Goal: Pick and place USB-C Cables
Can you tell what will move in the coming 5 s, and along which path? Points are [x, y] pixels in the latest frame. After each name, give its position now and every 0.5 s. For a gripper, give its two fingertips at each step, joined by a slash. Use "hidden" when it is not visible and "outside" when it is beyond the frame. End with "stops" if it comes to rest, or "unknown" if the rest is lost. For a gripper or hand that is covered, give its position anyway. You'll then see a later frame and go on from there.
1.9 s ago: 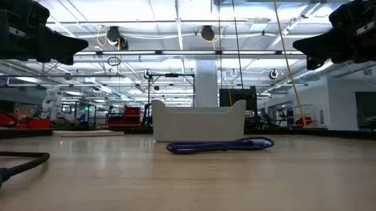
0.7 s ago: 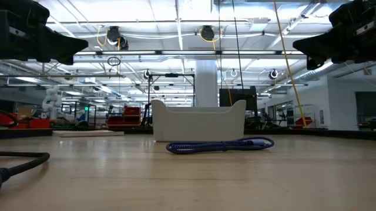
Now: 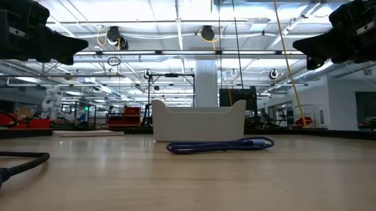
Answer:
robot's left gripper: [87, 44]/[86, 44] [87, 44]/[86, 44] [87, 44]/[86, 44] [87, 45]/[87, 45] [89, 46]/[89, 46] [89, 47]/[89, 46] [87, 34]/[87, 34] [102, 21]/[102, 20] [132, 24]/[131, 24] [142, 30]/[142, 29] [144, 28]/[144, 28]
robot's right gripper: [296, 48]/[296, 48] [296, 48]/[296, 48] [301, 42]/[301, 42] [305, 17]/[305, 17] [311, 8]/[311, 8] outside outside outside outside outside outside

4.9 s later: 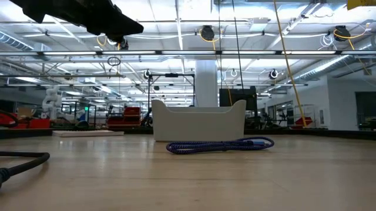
black bundled cable: hidden hidden [286, 60] [238, 54] [205, 70] hidden hidden hidden hidden hidden hidden
robot's left gripper: [143, 30]/[143, 30] [145, 23]/[145, 23] [146, 21]/[146, 21] [146, 21]/[146, 21] [147, 23]/[147, 23] [149, 21]/[149, 21] [149, 22]/[149, 22] [149, 22]/[149, 22] outside outside [57, 120]/outside
robot's right gripper: outside outside [329, 69]/[329, 69] [250, 54]/[250, 54] [221, 68]/[221, 68] [214, 96]/[214, 96] [211, 107]/[211, 107] [210, 106]/[210, 106] [214, 47]/[214, 50] [235, 28]/[232, 33] [248, 25]/[243, 33]

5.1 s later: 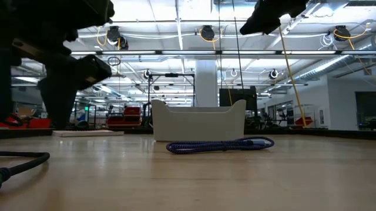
black braided cable with grey plugs: [16, 165] [11, 163] [9, 162] [9, 162] [15, 165] [32, 166] [41, 164] [42, 162] [41, 157] [59, 139] [111, 82]
robot's left gripper: [61, 128]/[2, 120] [35, 152]/outside outside [16, 127]/outside [42, 145]/outside [82, 150]/outside [98, 149]/[24, 179] [93, 168]/[22, 188] [89, 170]/[67, 176] [93, 162]/[86, 164] [142, 70]/[139, 71]
robot's right gripper: [250, 24]/[244, 31] [256, 29]/[250, 36] [256, 28]/[249, 35] [256, 28]/[249, 35] [256, 28]/[249, 35] [262, 24]/[254, 31] [263, 24]/[254, 32] [262, 24]/[254, 31] [264, 24]/[255, 31] [264, 24]/[255, 32] [266, 27]/[257, 34]

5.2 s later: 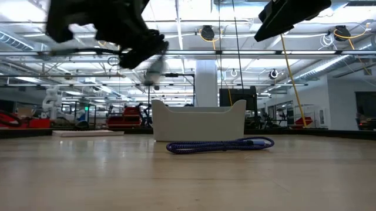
black braided cable with grey plugs: [135, 53] [187, 54] [190, 67] [193, 81] [194, 90] [192, 96] [186, 99] [184, 98] [181, 105] hidden hidden
robot's left gripper: [158, 50]/[156, 51] [188, 46]/[188, 48] [187, 69]/[188, 70] [181, 78]/[182, 78] [181, 89]/[183, 90] [179, 92]/[181, 93] [175, 92]/[182, 95] [175, 81]/[182, 84] [170, 93]/[180, 96] [175, 79]/[184, 79] [187, 57]/[191, 55]
robot's right gripper: [268, 31]/[259, 37] [276, 39]/[266, 45] outside/[280, 5] outside/[287, 4] outside/[286, 2] outside/[286, 2] outside/[287, 3] outside/[287, 3] outside/[287, 4] outside/[287, 4] [288, 30]/[277, 39]

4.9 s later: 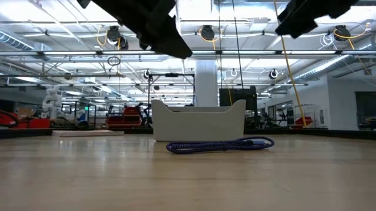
purple braided cable: [220, 145] [220, 145] [220, 145] [220, 145] [221, 145] [216, 131] [214, 101] [212, 67] [203, 74] [201, 96] hidden
robot's left gripper: [187, 57]/[191, 55] [185, 53]/[189, 49] [184, 47]/[187, 42] [184, 46]/[186, 41] [184, 46]/[186, 41] [186, 49]/[188, 47] [187, 53]/[189, 51] [180, 50]/[182, 46] [171, 50]/[172, 44] [173, 48]/[175, 43] [176, 50]/[178, 46]
robot's right gripper: [293, 19]/[281, 29] [271, 85]/[261, 87] [258, 118]/[246, 116] [242, 148]/[231, 140] [238, 147]/[232, 143] [228, 128]/[226, 127] [225, 93]/[224, 93] [217, 64]/[217, 64] [207, 68]/[208, 68] [206, 88]/[206, 88] [206, 88]/[207, 87]

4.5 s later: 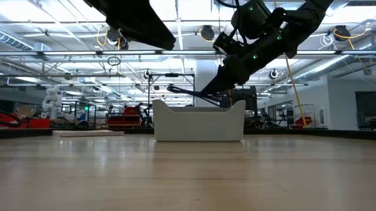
robot's left gripper: [173, 48]/[175, 43] [176, 50]/[178, 46] [162, 54]/[162, 53] [134, 40]/[133, 39] [136, 43]/[136, 43] [126, 47]/[125, 47] [110, 50]/[109, 49] [106, 48]/[105, 48] stops
robot's right gripper: [206, 88]/[206, 88] [206, 88]/[207, 87] [232, 47]/[227, 52] [286, 44]/[285, 44] [317, 43]/[317, 43] [315, 42]/[315, 42] [292, 46]/[292, 46] [291, 53]/[291, 53] [291, 60]/[291, 60] [298, 59]/[298, 59] [302, 53]/[302, 53]

